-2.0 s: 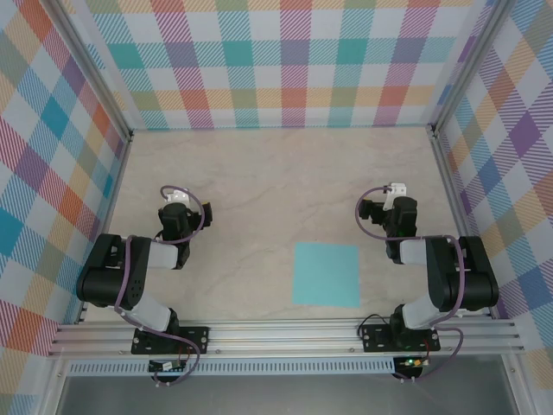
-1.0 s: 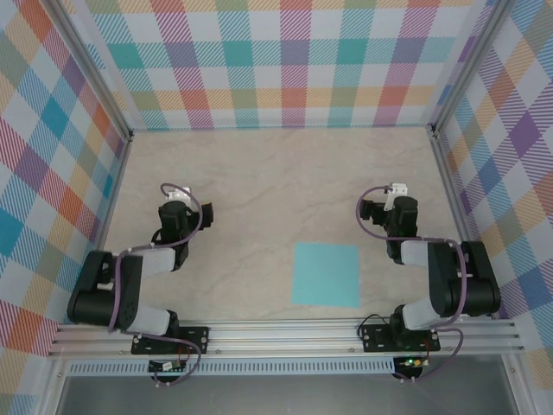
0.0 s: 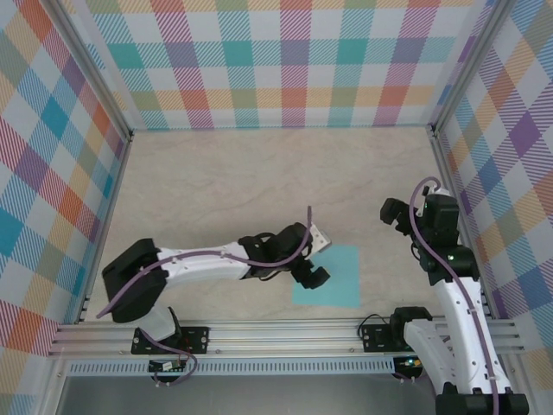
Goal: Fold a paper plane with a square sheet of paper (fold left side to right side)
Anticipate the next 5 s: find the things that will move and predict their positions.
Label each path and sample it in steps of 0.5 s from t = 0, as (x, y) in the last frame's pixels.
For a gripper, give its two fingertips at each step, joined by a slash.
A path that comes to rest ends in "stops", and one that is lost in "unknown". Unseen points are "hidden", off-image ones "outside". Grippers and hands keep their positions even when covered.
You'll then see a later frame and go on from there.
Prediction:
light blue paper sheet: (327, 274) (327, 274) (327, 274) (316, 259) (305, 243) (302, 240) (302, 240) (302, 240) (302, 240) (299, 238) (295, 238)
robot's left gripper: (306, 247)/(324, 273) (315, 260)/(331, 286) (314, 259)/(330, 285) (303, 243)/(318, 267) (287, 228)/(303, 251) (277, 221)/(301, 237) (275, 242)/(300, 249) (272, 250)/(297, 255) (272, 250)/(297, 256) (272, 250)/(298, 256) (263, 233)/(288, 237)
robot's right gripper: (391, 204)/(422, 217) (395, 208)/(427, 222) (395, 208)/(428, 222) (396, 207)/(429, 221) (392, 209)/(424, 222) (349, 221)/(378, 229) (321, 215)/(349, 219) (312, 223)/(340, 225) (304, 229)/(332, 230) (299, 233)/(318, 234) (301, 234)/(309, 235)

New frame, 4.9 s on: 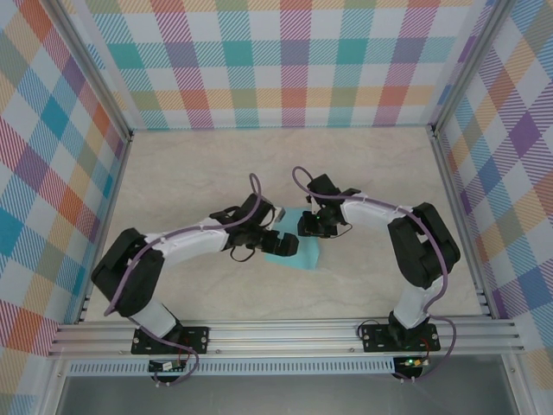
light blue paper sheet: (296, 238) (294, 238) (294, 237) (296, 227) (314, 200) (309, 197) (311, 196) (309, 199) (302, 213) (294, 229) (288, 239)
robot's left gripper: (269, 242)/(294, 248) (231, 218)/(253, 213) (225, 217)/(242, 208) (236, 215)/(247, 206) (258, 204)/(267, 200) (274, 196)/(279, 202) (283, 192)/(286, 202) (287, 200)/(288, 204) (288, 206)/(288, 206) (277, 235)/(277, 235) (265, 239)/(265, 239)
robot's right gripper: (301, 234)/(310, 234) (297, 233)/(304, 233) (294, 229)/(301, 230) (299, 220)/(303, 221) (313, 194)/(315, 193) (318, 190)/(319, 188) (318, 192)/(319, 189) (319, 193)/(319, 190) (320, 193)/(337, 188) (329, 212)/(353, 215) (312, 227)/(315, 229)

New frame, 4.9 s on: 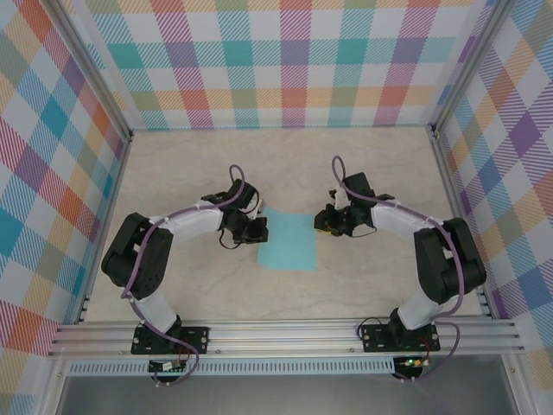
light blue paper sheet: (288, 239) (288, 239) (299, 238) stops
robot's left gripper: (265, 240)/(265, 240) (266, 238)/(272, 237) (284, 228)/(296, 226) (291, 231)/(304, 228) (293, 232)/(304, 230) (294, 232)/(302, 231) (294, 233)/(302, 231) (285, 227)/(298, 225) (283, 240)/(298, 237) (287, 241)/(299, 239) (287, 242)/(299, 240)
robot's right gripper: (314, 227)/(318, 228) (306, 234)/(309, 235) (307, 234)/(310, 235) (307, 233)/(310, 235) (316, 224)/(319, 226) (309, 209)/(318, 214) (302, 219)/(306, 222) (309, 226)/(309, 226) (311, 230)/(311, 230) (311, 230)/(314, 232) (320, 222)/(332, 226)

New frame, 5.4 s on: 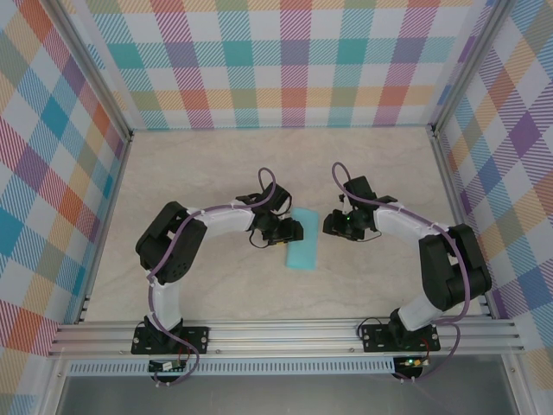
robot's right gripper: (326, 231)/(336, 234) (325, 231)/(335, 233) (323, 229)/(332, 231) (326, 222)/(335, 224) (325, 223)/(332, 225) (322, 227)/(327, 229) (319, 232)/(321, 233) (320, 233)/(321, 233) (324, 228)/(326, 229) (317, 234)/(317, 234) (315, 239)/(315, 239)

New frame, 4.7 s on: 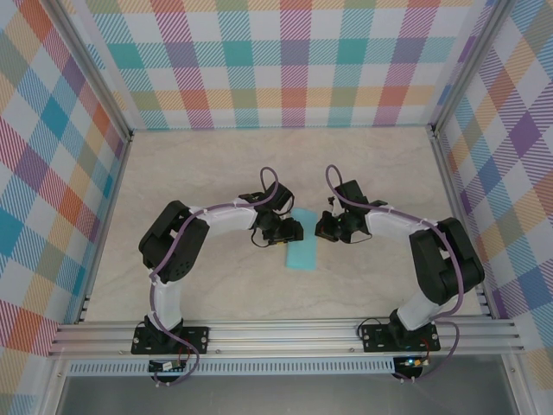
robot's left gripper: (286, 242)/(299, 240) (286, 242)/(299, 240) (286, 241)/(300, 239) (280, 231)/(294, 229) (299, 238)/(306, 236) (290, 245)/(296, 244) (281, 247)/(288, 246) (293, 238)/(298, 237) (297, 245)/(300, 245) stops
robot's right gripper: (316, 234)/(316, 235) (315, 242)/(315, 242) (314, 242)/(315, 242) (314, 242)/(314, 242) (314, 242)/(314, 242) (314, 242)/(314, 242) (313, 242)/(313, 242) (313, 242)/(313, 242) (313, 242)/(313, 242) (309, 225)/(309, 225) (304, 226)/(304, 226)

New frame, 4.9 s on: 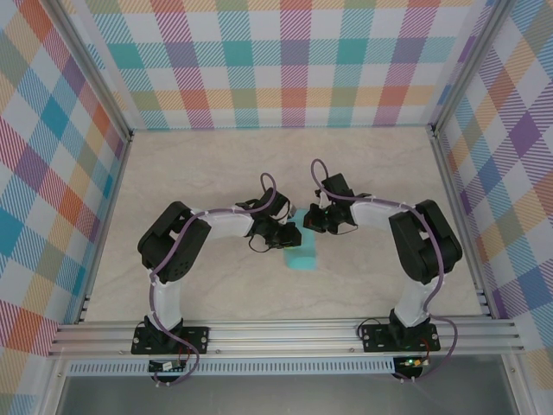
robot's left gripper: (297, 246)/(300, 245) (293, 252)/(297, 251) (288, 266)/(292, 266) (286, 276)/(290, 277) (295, 242)/(299, 242) (293, 252)/(296, 251) (294, 252)/(297, 252) (294, 252)/(297, 252) (294, 251)/(297, 250) (297, 244)/(301, 243) (291, 240)/(295, 239)
robot's right gripper: (304, 226)/(304, 226) (305, 227)/(305, 227) (305, 227)/(305, 227) (305, 227)/(305, 227) (305, 227)/(305, 227) (304, 228)/(304, 228) (309, 208)/(311, 208) (311, 252)/(312, 252) (310, 259)/(311, 260) stops

